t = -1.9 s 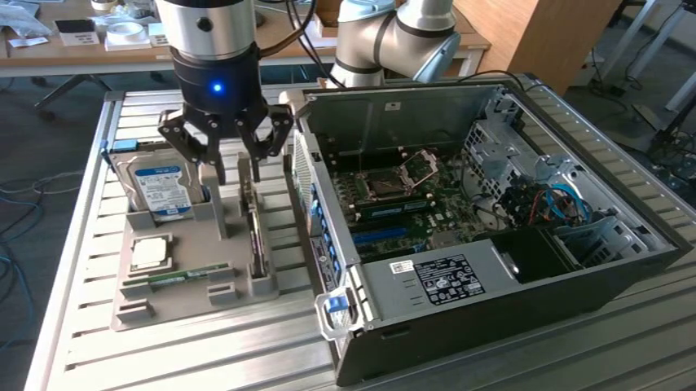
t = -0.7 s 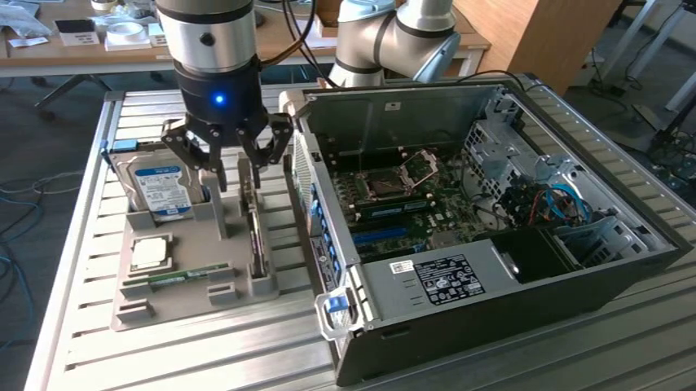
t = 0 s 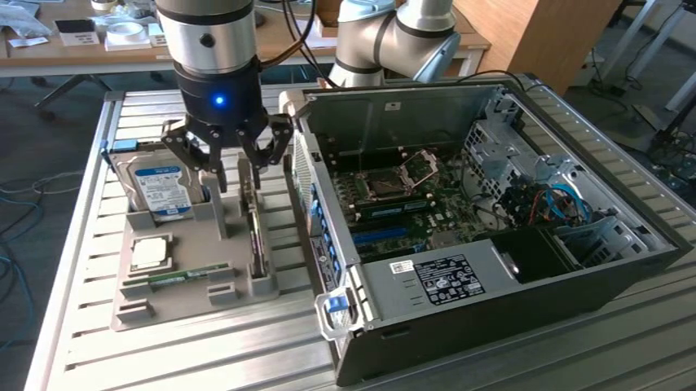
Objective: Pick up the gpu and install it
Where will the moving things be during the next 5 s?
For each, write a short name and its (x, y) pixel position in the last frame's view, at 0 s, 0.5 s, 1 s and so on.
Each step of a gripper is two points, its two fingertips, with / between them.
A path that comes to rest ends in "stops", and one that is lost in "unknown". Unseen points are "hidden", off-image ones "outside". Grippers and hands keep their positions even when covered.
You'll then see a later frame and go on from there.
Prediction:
gripper: (258, 187)/(227, 190) (258, 189)/(227, 192) (259, 192)/(228, 195) (259, 193)/(228, 196) (259, 196)/(229, 200) (260, 201)/(230, 204) (260, 204)/(230, 207) stops

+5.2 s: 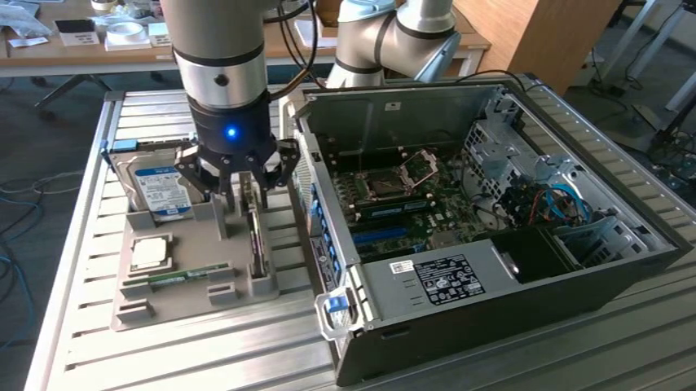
gripper: (265, 207)/(236, 210) (266, 211)/(237, 215) (266, 214)/(238, 217) (269, 222)/(241, 225) (269, 224)/(241, 228) (269, 227)/(242, 230) (269, 230)/(242, 234) stops

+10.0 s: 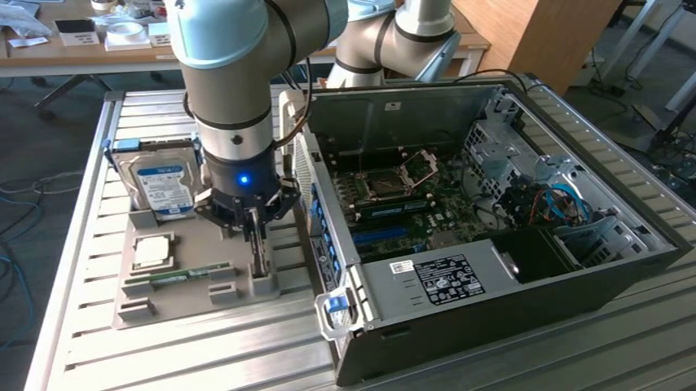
graphics card: (256, 228) (255, 227) (254, 224) (253, 220) (253, 220) (253, 218) (252, 215) (252, 212) (251, 209) (250, 205) (250, 202)
gripper: (263, 237)/(251, 239) (263, 236)/(251, 238) (263, 233)/(250, 235) (262, 228)/(250, 231) (262, 227)/(250, 229) (262, 227)/(249, 229) (262, 225)/(249, 227) (261, 221)/(248, 223) (261, 216)/(248, 218) (260, 214)/(247, 216) (260, 211)/(247, 213)

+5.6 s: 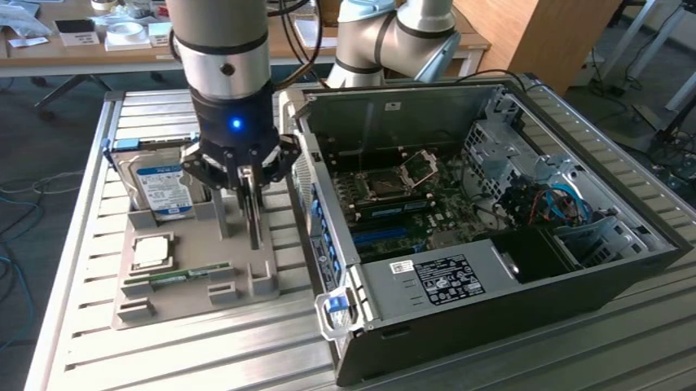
graphics card: (249, 198) (248, 190) (248, 184) (247, 178) (247, 177) (246, 175) (246, 174) (245, 168) (244, 159) (243, 150) (242, 144)
gripper: (259, 203)/(245, 205) (258, 195)/(244, 197) (257, 187)/(243, 189) (256, 183)/(242, 185) (256, 183)/(242, 185) (256, 183)/(242, 185) (256, 179)/(241, 181) (255, 172)/(240, 174) (254, 163)/(239, 165) (253, 154)/(237, 156) (252, 146)/(236, 148)

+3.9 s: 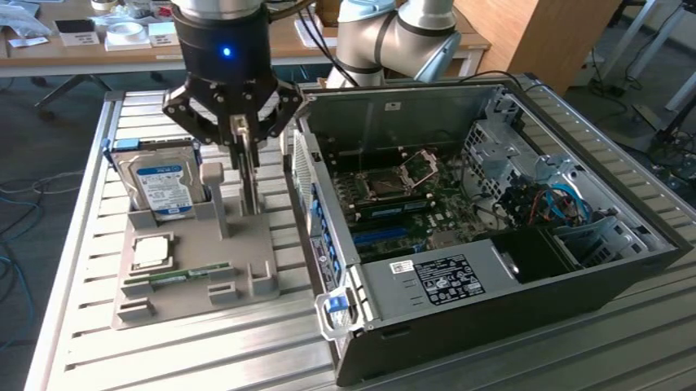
graphics card: (245, 161) (243, 152) (242, 145) (242, 140) (241, 137) (241, 137) (246, 136) (253, 135) (262, 135) (273, 134) (283, 133)
gripper: (254, 165)/(239, 167) (253, 155)/(238, 157) (252, 147)/(236, 149) (251, 142)/(235, 144) (251, 140)/(235, 142) (251, 140)/(235, 142) (254, 140)/(238, 142) (261, 139)/(245, 141) (270, 138)/(254, 140) (279, 137)/(264, 139) (289, 136)/(273, 138)

